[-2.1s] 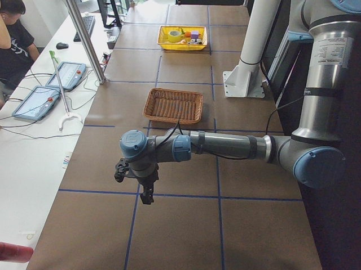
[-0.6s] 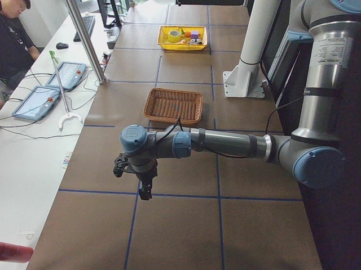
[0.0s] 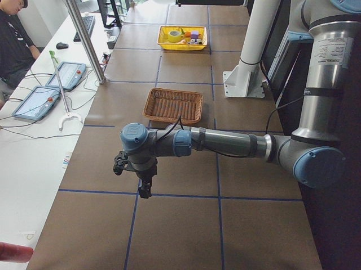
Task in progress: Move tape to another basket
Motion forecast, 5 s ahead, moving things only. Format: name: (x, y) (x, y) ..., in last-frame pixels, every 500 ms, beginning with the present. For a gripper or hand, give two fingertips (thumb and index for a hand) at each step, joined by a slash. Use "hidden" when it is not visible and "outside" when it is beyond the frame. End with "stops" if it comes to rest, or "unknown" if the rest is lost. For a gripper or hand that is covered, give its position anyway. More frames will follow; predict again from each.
yellow tape roll: (174, 37) (174, 37) (174, 37) (174, 37) (174, 37) (174, 37) (174, 36) (173, 33) (174, 30) (177, 25) (180, 20)
robot's left gripper: (150, 195)/(155, 175) (149, 194)/(155, 174) (149, 194)/(155, 174) (149, 194)/(155, 174) (149, 194)/(155, 174) (149, 193)/(154, 174) (149, 192)/(155, 172) (150, 191)/(155, 171) (150, 181)/(154, 161) (152, 136)/(152, 117) (162, 86)/(160, 69)
robot's right gripper: (180, 7)/(178, 3) (178, 11)/(176, 6) (177, 18)/(174, 14) (174, 25)/(171, 21) (173, 30)/(170, 27) (174, 34)/(171, 30) (174, 34)/(172, 32) (172, 33)/(171, 32) (170, 27)/(170, 27) (174, 23)/(174, 22) (180, 20)/(180, 20)

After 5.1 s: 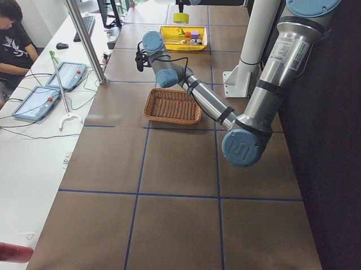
yellow tape roll: (181, 19) (184, 14) (188, 11) (194, 11) (200, 11) (201, 11) (201, 11) (201, 11) (201, 11) (201, 10) (197, 20)
robot's left gripper: (164, 80)/(163, 64) (177, 53)/(176, 37) (185, 35)/(182, 19) (186, 27)/(182, 11) (189, 20)/(185, 4) (195, 16)/(190, 1) (199, 16)/(193, 1) (200, 14)/outside (199, 9)/(197, 2) (200, 1)/(200, 1) (196, 9)/(196, 8)
robot's right gripper: (181, 20)/(181, 21) (185, 19)/(185, 19) (186, 14)/(186, 15) (193, 17)/(193, 19) (202, 19)/(202, 22) (201, 19)/(202, 21) (202, 19)/(202, 22) (203, 20)/(204, 23) (203, 20)/(204, 24) (203, 15)/(204, 27) (201, 14)/(203, 26)

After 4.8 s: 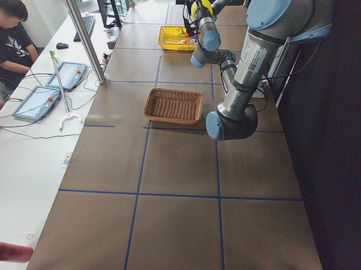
yellow tape roll: (201, 10) (189, 39) (179, 65) (176, 87) (174, 100) (173, 107) (173, 110) (173, 110) hidden hidden (173, 110)
hand on the left: outside outside outside outside outside outside outside (35, 35)/(40, 35) (35, 34)/(40, 35) (35, 33)/(39, 34) (29, 30)/(33, 33)
hand on the right: outside outside outside outside outside outside outside outside outside (34, 33)/(38, 32) (28, 29)/(32, 32)
robot's left gripper: (198, 3)/(198, 2) (188, 30)/(188, 30) (175, 60)/(175, 60) (172, 84)/(172, 84) (172, 97)/(172, 97) (172, 104)/(172, 104) (171, 106)/(170, 101) (157, 98)/(157, 87) (138, 119)/(145, 106) (126, 171)/(138, 154) (142, 193)/(150, 173)
robot's right gripper: (204, 13)/(205, 26) (193, 18)/(195, 29) (180, 22)/(183, 30) (173, 23)/(176, 29) (172, 26)/(176, 31) (173, 29)/(176, 33) (172, 28)/(175, 33) (165, 20)/(168, 22) (166, 8)/(167, 7) outside outside

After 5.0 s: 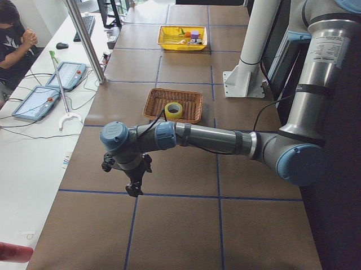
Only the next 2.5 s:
hand on the left: (29, 30)/(33, 33) (30, 36)/(34, 38) (31, 41)/(35, 43) (32, 47)/(35, 48) (37, 50)/(41, 52) (42, 53)/(46, 54)
hand on the right: (28, 28)/(32, 32) (28, 33)/(32, 36) (28, 39)/(31, 41) (28, 44)/(31, 46) (32, 47)/(35, 50) (37, 49)/(39, 52)
robot's left gripper: (141, 193)/(149, 173) (143, 193)/(151, 172) (146, 190)/(154, 170) (153, 188)/(158, 168) (151, 184)/(157, 165) (152, 185)/(158, 166)
robot's right gripper: outside (187, 0)/outside (189, 2)/outside stops

